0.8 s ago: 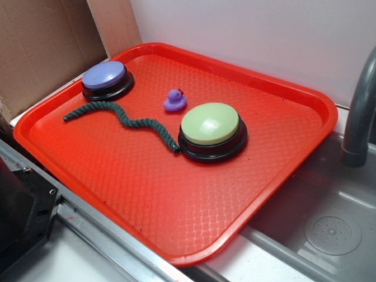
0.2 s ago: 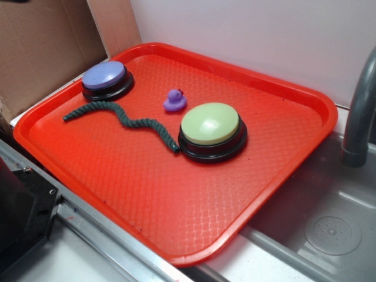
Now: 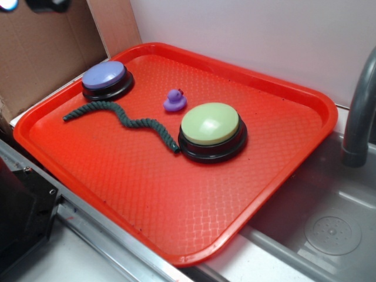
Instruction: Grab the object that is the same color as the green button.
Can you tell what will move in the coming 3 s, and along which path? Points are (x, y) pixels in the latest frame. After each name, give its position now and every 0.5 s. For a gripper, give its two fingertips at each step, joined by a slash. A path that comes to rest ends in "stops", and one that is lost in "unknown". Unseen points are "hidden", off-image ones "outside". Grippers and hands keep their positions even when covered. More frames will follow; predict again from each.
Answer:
dark green rope: (125, 120) (125, 120) (125, 120) (125, 120) (125, 120) (124, 121) (120, 102)
robot's right gripper: (14, 12)/(56, 11) (61, 55)/(109, 49) (91, 97)/(133, 86) (99, 119)/(138, 104) (104, 123)/(136, 109) (113, 118)/(128, 111) (103, 74)/(115, 72)

